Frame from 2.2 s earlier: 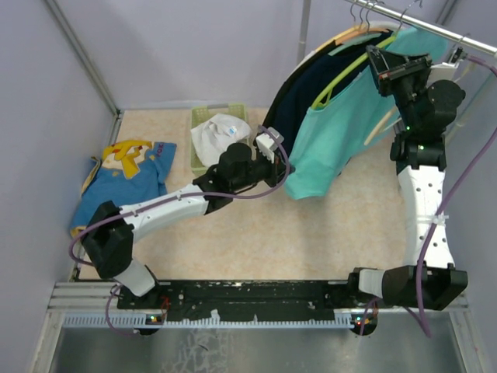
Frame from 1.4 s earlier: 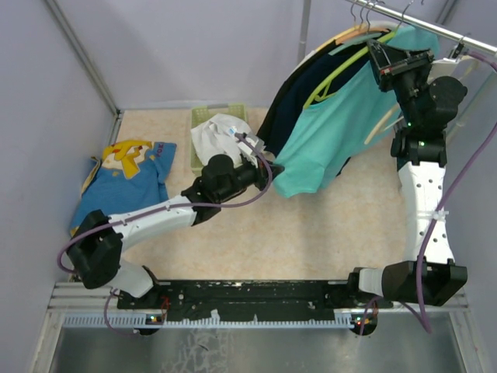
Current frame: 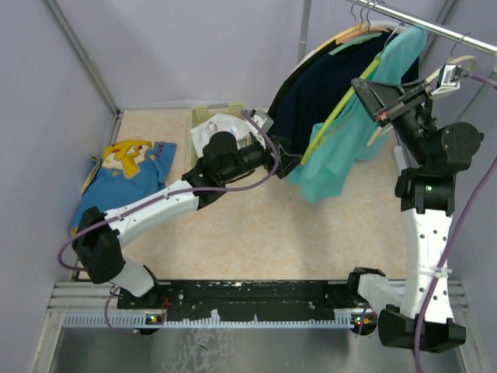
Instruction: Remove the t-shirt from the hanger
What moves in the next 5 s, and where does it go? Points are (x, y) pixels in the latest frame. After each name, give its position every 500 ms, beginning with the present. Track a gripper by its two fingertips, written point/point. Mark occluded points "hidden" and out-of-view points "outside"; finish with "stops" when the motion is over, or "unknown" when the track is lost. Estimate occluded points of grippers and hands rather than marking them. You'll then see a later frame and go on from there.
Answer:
teal t-shirt: (353, 128) (350, 137) (346, 145) (340, 156) (334, 170) (329, 177) (329, 168) (327, 168) (324, 178) (322, 188) (315, 196)
lime green hanger: (361, 93) (355, 108) (349, 121) (342, 134) (335, 150) (331, 162) (327, 173) (331, 164) (342, 143) (353, 122) (357, 99)
robot's left gripper: (291, 143)/(306, 157) (293, 131)/(304, 153) (309, 95)/(314, 122) (326, 111)/(321, 137) (339, 124)/(334, 148) (341, 131)/(340, 134) (341, 112)/(341, 112) (341, 105)/(341, 105) (337, 124)/(337, 124) (315, 144)/(315, 144) (291, 159)/(291, 159)
robot's right gripper: (355, 80)/(355, 80) (343, 112)/(343, 112) (339, 124)/(339, 124) (333, 133)/(333, 133) (327, 145)/(327, 145) (325, 155)/(325, 155) (321, 172)/(321, 172) (317, 189)/(317, 189) (319, 188)/(319, 188) (337, 133)/(338, 134) (347, 91)/(347, 91)

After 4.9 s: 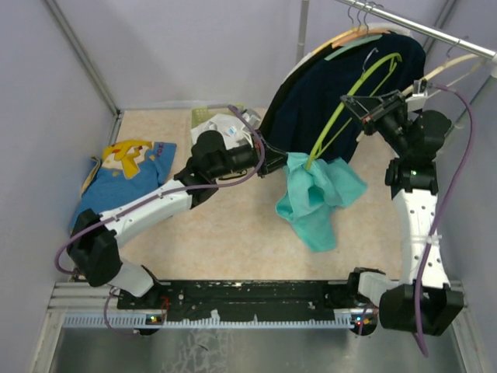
teal t-shirt: (317, 196) (306, 199) (283, 202) (266, 193) (252, 180) (247, 173) (243, 158) (225, 136) (207, 113) (203, 89) (203, 89)
lime green hanger: (354, 105) (371, 72) (374, 67) (375, 70) (375, 71) (375, 76) (373, 82) (375, 85) (378, 85) (390, 75) (387, 85)
cream hanger: (425, 92) (416, 97) (414, 91) (415, 92) (415, 92) (416, 94) (417, 99) (413, 101) (411, 103) (419, 105) (413, 104)
robot's left gripper: (295, 158)/(295, 158) (273, 163)/(273, 163) (256, 154)/(256, 154) (242, 139)/(242, 139) (230, 114)/(230, 114) (231, 108)/(231, 108) (227, 81)/(227, 81) (202, 35)/(202, 35) (189, 13)/(189, 13) outside outside
robot's right gripper: (344, 97)/(344, 98) (364, 61)/(364, 61) (370, 52)/(370, 52) (372, 52)/(372, 52) (373, 52)/(373, 53) (375, 47)/(374, 55) (375, 52)/(374, 66) (374, 66)/(375, 79) (377, 65)/(383, 74) (376, 69)/(384, 75) (375, 69)/(384, 75)

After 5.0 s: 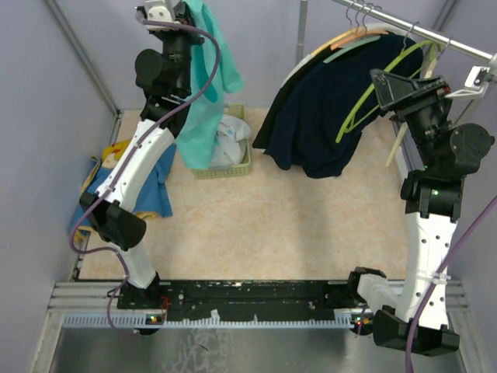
teal t-shirt: (203, 89) (208, 112) (214, 135) (213, 135) stops
robot's left gripper: outside (205, 50)/(205, 50) (223, 110)/(223, 110) (213, 135)/(233, 128) (203, 81)/(226, 78) (244, 73)/(256, 81) (278, 94)/(288, 106) (283, 101)/(297, 114) (288, 104)/(304, 118) (297, 119)/(312, 134) (303, 122)/(317, 139)
robot's right gripper: (375, 69)/(384, 75) (374, 71)/(384, 77) (374, 72)/(384, 77) (375, 71)/(387, 77) (377, 70)/(389, 76) (378, 69)/(390, 74) (376, 72)/(388, 78) (374, 72)/(386, 79) (374, 72)/(385, 78) (368, 54)/(374, 61) (349, 57)/(353, 65)

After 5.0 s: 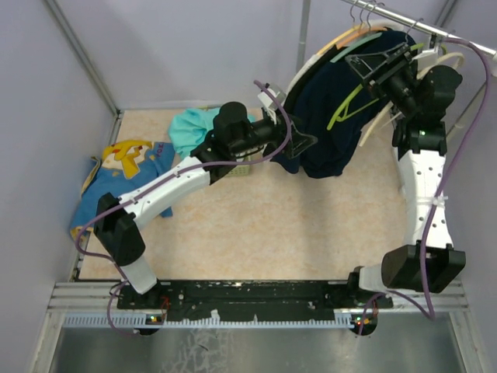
robot's left gripper: (303, 122)/(317, 139) (292, 118)/(310, 135) (294, 111)/(309, 130) (296, 114)/(311, 132) (295, 115)/(308, 129) (305, 124)/(305, 124) (291, 125)/(305, 142) (275, 137)/(289, 160) (282, 123)/(297, 147) (286, 106)/(302, 129) (291, 101)/(307, 122)
robot's right gripper: (348, 58)/(352, 66) (344, 54)/(350, 63) (339, 56)/(345, 65) (339, 55)/(346, 65) (339, 55)/(346, 64) (339, 55)/(346, 65) (340, 56)/(346, 65) (340, 59)/(346, 68) (339, 63)/(346, 72) stops

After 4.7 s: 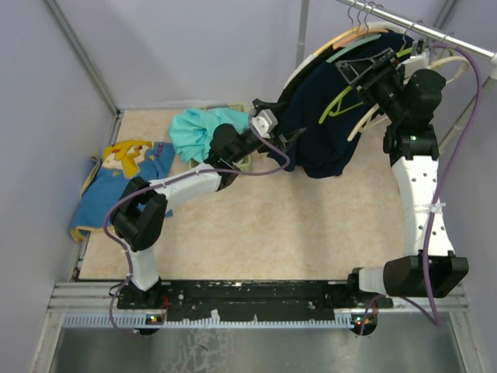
navy t-shirt: (339, 106) (339, 106) (341, 108) (343, 110) (343, 111) (344, 111) (343, 109) (342, 106) (340, 107) (338, 117) (338, 124)
mint hanger: (361, 57) (361, 57) (363, 58) (365, 60) (365, 61) (364, 61) (363, 58) (362, 54) (357, 56) (350, 69) (343, 78)
robot's left gripper: (289, 104)/(305, 127) (293, 100)/(305, 114) (301, 109)/(301, 109) (311, 117)/(311, 117) (314, 120)/(314, 120) (318, 125)/(318, 125) (305, 113)/(317, 130) (287, 109)/(302, 128) (273, 101)/(291, 122) (285, 99)/(302, 121) (302, 116)/(317, 138)
robot's right gripper: (338, 64)/(345, 73) (338, 64)/(345, 73) (339, 63)/(346, 73) (344, 55)/(350, 65) (345, 52)/(349, 60) (346, 55)/(346, 57) (345, 52)/(346, 54) (344, 47)/(345, 49) (339, 52)/(339, 53) (332, 74)/(332, 75) (319, 88)/(320, 89)

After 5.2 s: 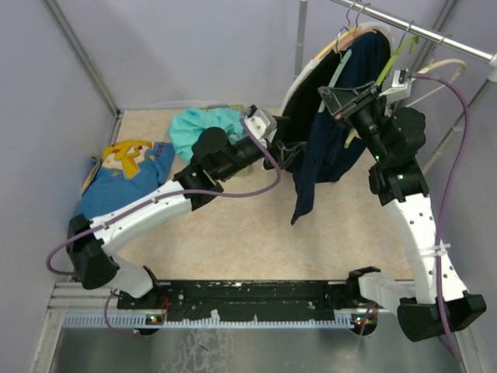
navy t-shirt: (338, 126) (338, 126) (338, 122) (339, 119) (335, 119) (330, 122) (323, 128) (319, 130) (325, 131) (330, 131) (334, 128)
mint hanger: (340, 81) (346, 80) (350, 72) (354, 64) (358, 64) (357, 66) stops
robot's left gripper: (291, 120)/(308, 142) (301, 112)/(316, 137) (296, 147)/(309, 170) (302, 159)/(307, 168) (297, 149)/(297, 149) (278, 148)/(278, 148) (251, 146)/(251, 146) (239, 149)/(239, 149) (252, 162)/(252, 162) (280, 181)/(280, 181) (290, 182)/(290, 182)
robot's right gripper: (321, 88)/(322, 89) (327, 87)/(328, 88) (331, 71)/(332, 72) (332, 66)/(334, 68) (337, 67)/(338, 68) (343, 64)/(344, 65) (338, 64)/(339, 65) (336, 63)/(337, 64) (339, 60)/(340, 61) (345, 57)/(345, 58) (348, 50)/(349, 52)

